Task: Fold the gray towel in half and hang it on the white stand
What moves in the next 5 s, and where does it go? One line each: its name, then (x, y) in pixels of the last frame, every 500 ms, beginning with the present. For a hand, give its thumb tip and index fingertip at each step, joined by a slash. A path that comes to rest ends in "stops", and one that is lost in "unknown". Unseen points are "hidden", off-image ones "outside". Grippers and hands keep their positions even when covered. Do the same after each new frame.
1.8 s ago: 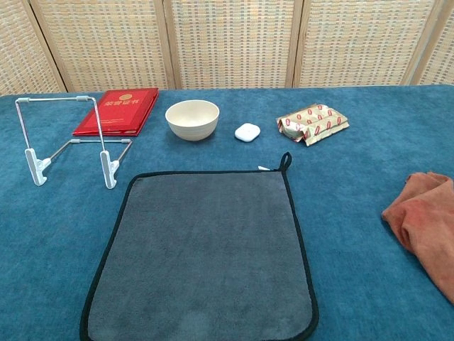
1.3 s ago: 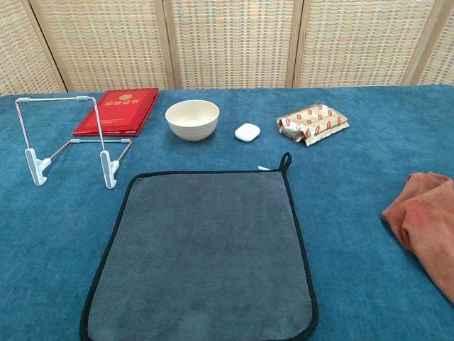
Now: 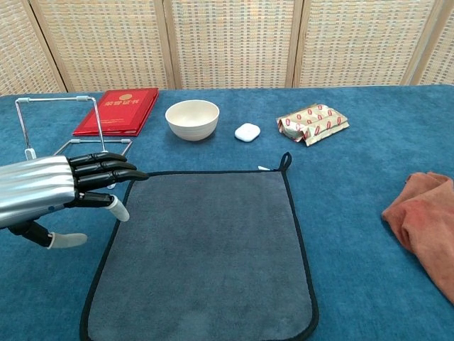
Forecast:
gray and blue towel: (203, 257) (203, 257) (203, 257) (203, 257) (203, 257) (206, 257) (212, 257) (228, 257) (242, 255) (252, 254) (253, 254)
silver five-fingered robot hand: (85, 238)/(126, 220) (94, 240)/(133, 222) (101, 240)/(138, 224) (110, 242)/(146, 230) (120, 235)/(142, 233) (132, 222)/(145, 225) (162, 210)/(170, 214) (213, 206)/(221, 212) (243, 207)/(250, 213) (260, 213)/(290, 207) (244, 194)/(316, 160)

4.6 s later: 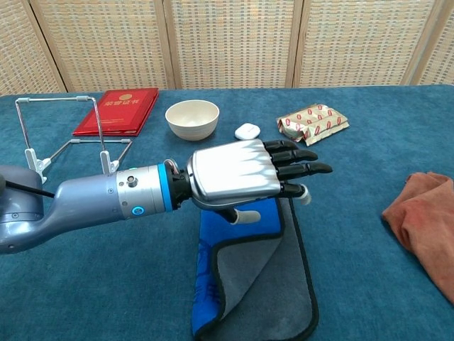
silver five-fingered robot hand: (259, 216)/(306, 202) (240, 188)/(318, 149) (218, 157)/(280, 104) (197, 139)/(250, 77) (191, 190)/(257, 133) (211, 243)/(288, 187) (263, 273)/(346, 214) (276, 236)/(345, 172) (230, 161)/(270, 104) (203, 159)/(228, 124) (205, 170)/(225, 144)

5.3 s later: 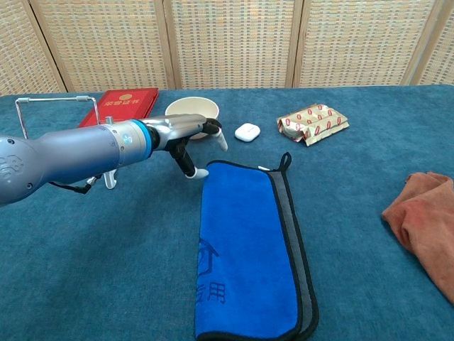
gray and blue towel: (253, 256) (253, 256) (253, 256) (253, 256) (253, 256) (253, 256) (253, 256) (253, 255) (251, 247) (229, 185) (187, 98)
silver five-fingered robot hand: (208, 173)/(226, 149) (209, 175)/(226, 154) (210, 170)/(228, 148) (212, 176)/(228, 156) (213, 180)/(226, 162) (215, 183)/(226, 165) (215, 183)/(224, 166) (216, 183)/(220, 169) (217, 166)/(220, 154) (197, 101)/(201, 89) (169, 29)/(174, 17)

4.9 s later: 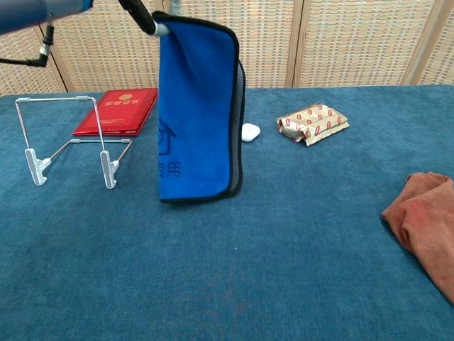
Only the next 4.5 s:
gray and blue towel: (201, 109) (133, 53) (84, 64) (46, 80) (45, 84) (49, 106) (51, 120) (50, 125) (51, 132) (52, 134)

